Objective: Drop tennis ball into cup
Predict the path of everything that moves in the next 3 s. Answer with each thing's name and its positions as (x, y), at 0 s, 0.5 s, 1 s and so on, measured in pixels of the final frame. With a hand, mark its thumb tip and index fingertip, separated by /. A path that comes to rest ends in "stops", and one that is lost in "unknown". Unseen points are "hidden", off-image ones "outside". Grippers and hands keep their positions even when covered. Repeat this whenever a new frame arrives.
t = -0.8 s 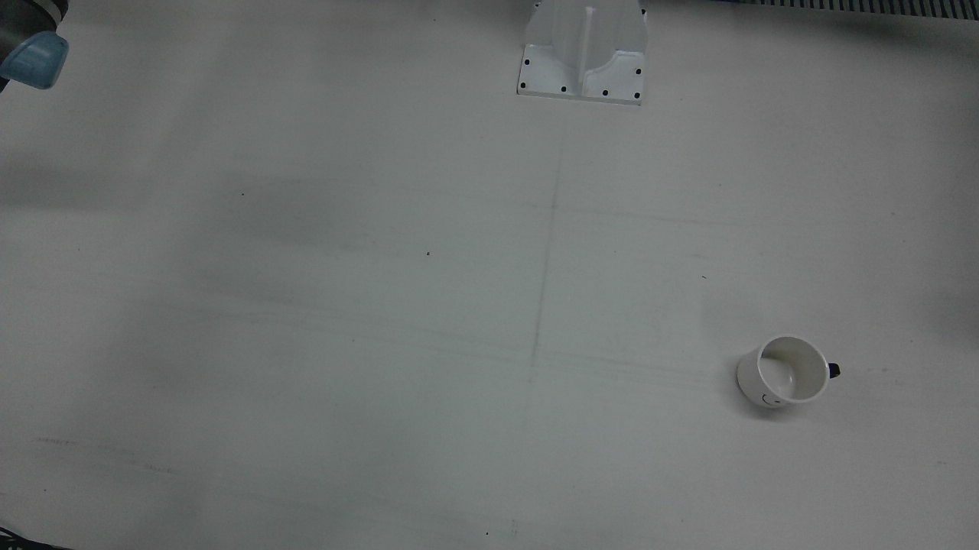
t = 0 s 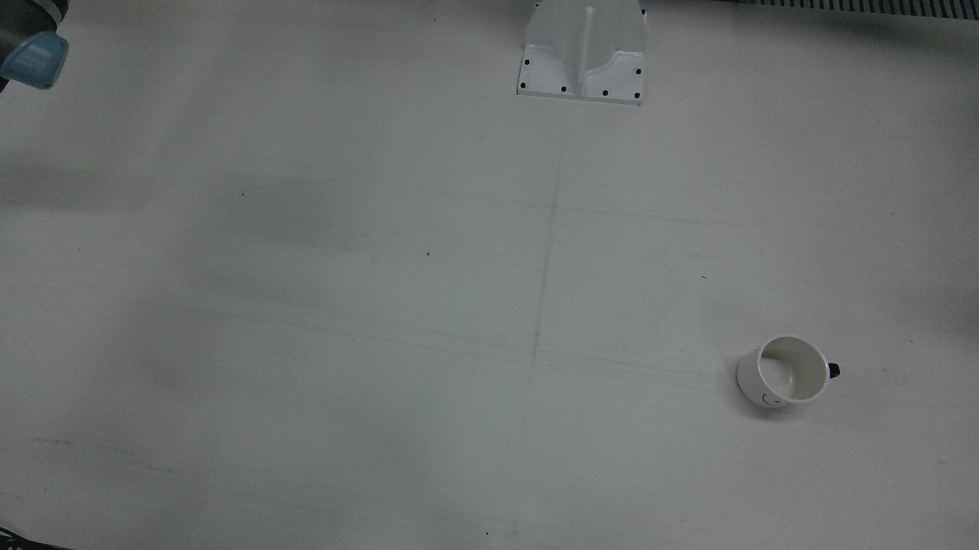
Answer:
yellow tennis ball: hidden hidden hidden (893, 353) (860, 352) (822, 352) (792, 351)
robot hand: outside outside outside (860, 322)/(838, 344) (828, 321)/(802, 354) (792, 319)/(760, 366) (765, 318)/(728, 376)

